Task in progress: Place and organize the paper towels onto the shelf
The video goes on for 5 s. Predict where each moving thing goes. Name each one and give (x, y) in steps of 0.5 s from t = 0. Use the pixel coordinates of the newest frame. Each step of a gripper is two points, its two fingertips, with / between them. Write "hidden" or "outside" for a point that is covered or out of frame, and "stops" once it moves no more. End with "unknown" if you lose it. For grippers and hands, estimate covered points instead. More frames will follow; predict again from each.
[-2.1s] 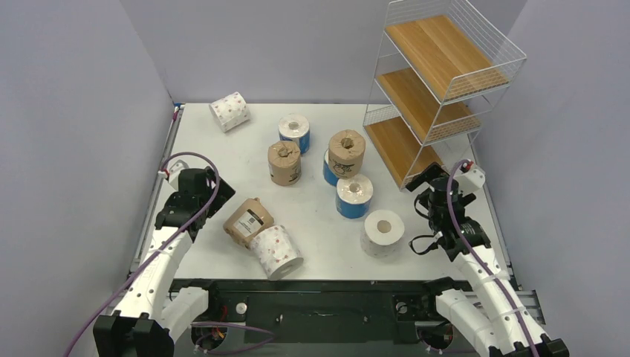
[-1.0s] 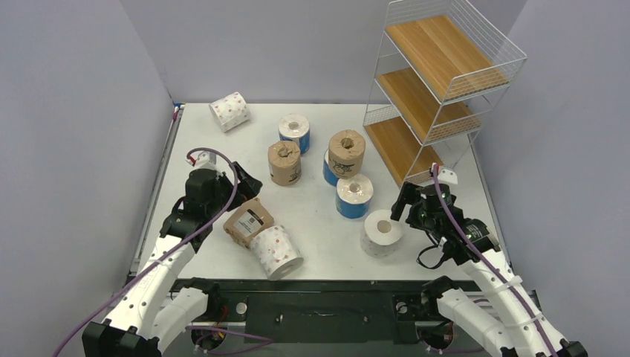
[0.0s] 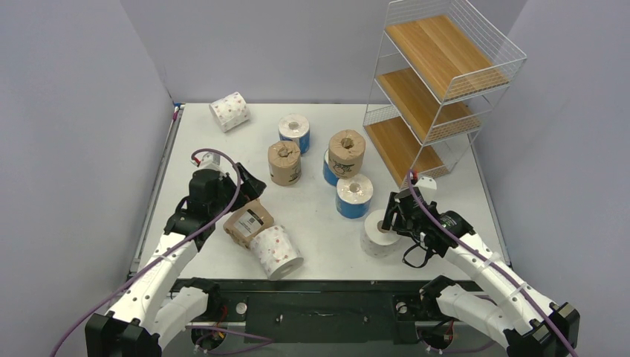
white dotted paper roll: (382, 233) (382, 233) (381, 233) (383, 231) (387, 196) (390, 138) (393, 118) (394, 110) (395, 113) (394, 119) (399, 116)
robot's left gripper: (242, 196)/(264, 184) (243, 196)/(265, 184) (243, 197)/(265, 185) (244, 197)/(266, 185) (244, 186)/(266, 173) (250, 150)/(270, 138) (295, 110)/(315, 110) (326, 100)/(343, 119) (354, 112)/(372, 140) (360, 108)/(378, 138) (374, 108)/(390, 137)
robot's right gripper: (386, 221)/(409, 226) (383, 225)/(405, 229) (388, 228)/(400, 230) (392, 228)/(402, 229) (400, 194)/(411, 194) (408, 133)/(420, 134) (409, 113)/(421, 115) (414, 105)/(426, 108) (410, 111)/(422, 115) stops

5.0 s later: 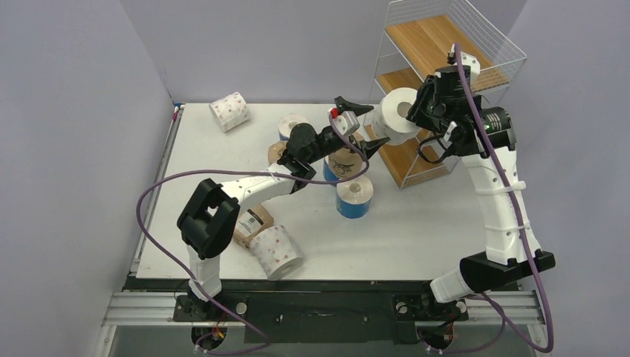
white dotted paper roll: (399, 116) (402, 116) (405, 115) (407, 115) (409, 115) (411, 115) (415, 115) (416, 115) (417, 112) (421, 109) (423, 108)
robot's left gripper: (373, 108)/(390, 137) (379, 107)/(395, 135) (385, 105)/(400, 133) (392, 114)/(407, 140) (393, 112)/(408, 137) (394, 110)/(410, 135) (397, 109)/(413, 135) (398, 110)/(413, 134) (401, 100)/(417, 123) (403, 99)/(420, 120) (403, 97)/(422, 118)
robot's right gripper: (410, 111)/(421, 116) (411, 109)/(422, 114) (417, 107)/(428, 112) (415, 106)/(430, 114) (413, 103)/(431, 114) (411, 98)/(433, 112) (416, 98)/(439, 113) (422, 97)/(445, 113) (428, 114)/(451, 129) (435, 138)/(455, 152) (432, 149)/(452, 163)

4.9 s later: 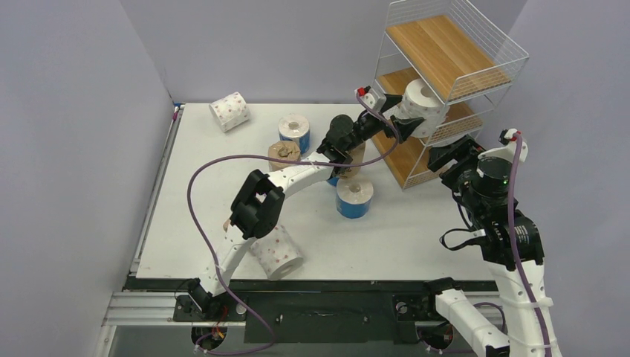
white dotted paper roll: (423, 108) (424, 108) (424, 108) (424, 108) (430, 105) (433, 104) (433, 104) (433, 104) (436, 105) (443, 107) (444, 108)
robot's left gripper: (404, 98)/(422, 118) (396, 98)/(415, 119) (395, 106)/(405, 116) (400, 109)/(409, 118) (407, 104)/(418, 113) (406, 109)/(421, 121) (384, 89)/(400, 94) (404, 88)/(410, 90) (411, 99)/(415, 100) (421, 107)/(427, 109) (413, 111)/(425, 116)
robot's right gripper: (432, 149)/(452, 164) (435, 149)/(455, 164) (441, 156)/(462, 170) (440, 161)/(461, 175) (436, 165)/(457, 179) (437, 167)/(457, 181) (440, 166)/(461, 180) (459, 163)/(475, 176) stops

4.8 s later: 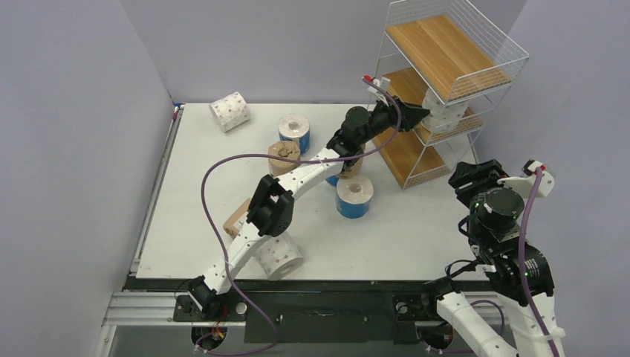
robot's left gripper: (421, 108)/(428, 111) (390, 93)/(406, 99) (334, 96)/(360, 100) (268, 138)/(299, 130) (246, 168)/(275, 157) (243, 172)/(273, 161) (245, 173)/(274, 164) (247, 174)/(277, 166) (250, 175)/(280, 167) (255, 175)/(285, 167) (260, 151)/(289, 144)
robot's right gripper: (460, 162)/(474, 175) (458, 160)/(477, 176) (461, 143)/(484, 164) (484, 105)/(510, 135) (478, 87)/(503, 118) (461, 71)/(487, 99) (452, 80)/(473, 99) (454, 79)/(466, 88) (454, 82)/(461, 86) (445, 85)/(452, 88) (445, 89)/(452, 92)

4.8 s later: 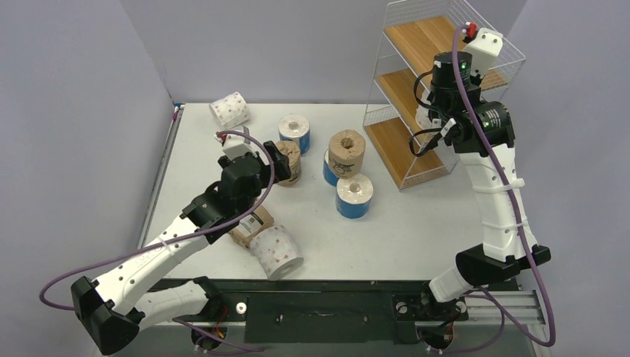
white dotted paper roll: (440, 110) (434, 118) (428, 125) (424, 131) (422, 132) (422, 132) (422, 132) (418, 127) (410, 118) (403, 107) (396, 97)
wire shelf with wooden tiers: (438, 95) (431, 99) (425, 103) (418, 108) (416, 108) (416, 108) (416, 108) (408, 106) (392, 101) (383, 95) (375, 89)
brown wrapped paper roll: (347, 154) (347, 154) (347, 154) (346, 154) (345, 155) (345, 155) (345, 155) (342, 157) (337, 161) stops
blue wrapped paper roll: (340, 168) (340, 168) (340, 168) (339, 168) (338, 169) (338, 169) (338, 169) (334, 171) (329, 176) stops
robot's left gripper: (256, 165)/(286, 157) (272, 122)/(300, 118) (298, 87)/(325, 91) (316, 52)/(340, 62) (332, 37)/(354, 48) (346, 42)/(360, 50) (354, 48)/(356, 49) (346, 51)/(348, 52) (327, 56)/(328, 57) (314, 56)/(316, 57) (310, 52)/(311, 52)
robot's right gripper: (445, 87)/(451, 89) (444, 96)/(451, 98) (439, 106)/(446, 108) (440, 114)/(447, 116) (439, 115)/(447, 117) (439, 115)/(446, 117) (439, 115)/(446, 117) (438, 112)/(445, 114) (440, 97)/(446, 100) (435, 77)/(439, 79) (431, 62)/(436, 64)

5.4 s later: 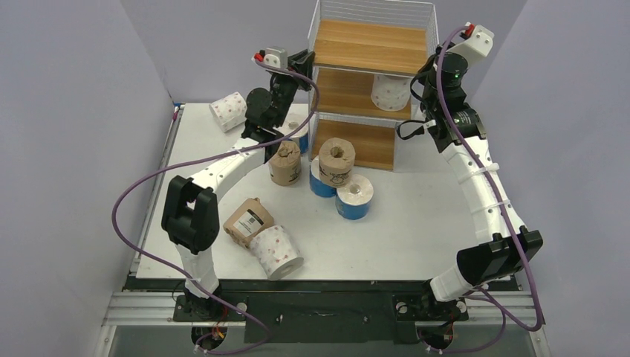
robot's left gripper: (308, 51)/(312, 52) (289, 54)/(319, 58) (243, 77)/(271, 75) (241, 154)/(266, 149) (225, 169)/(250, 165) (226, 169)/(253, 165) (231, 170)/(258, 165) (232, 171)/(259, 166) (231, 172)/(258, 168) (230, 178)/(255, 173) (233, 192)/(256, 179)
robot's right gripper: (432, 59)/(436, 62) (422, 71)/(442, 85) (430, 121)/(436, 124) (386, 127)/(388, 128) (374, 125)/(376, 126) (377, 113)/(379, 114) (385, 110)/(387, 111) (394, 105)/(396, 106) (390, 110)/(392, 111) (372, 112)/(390, 116) (360, 141)/(386, 146)

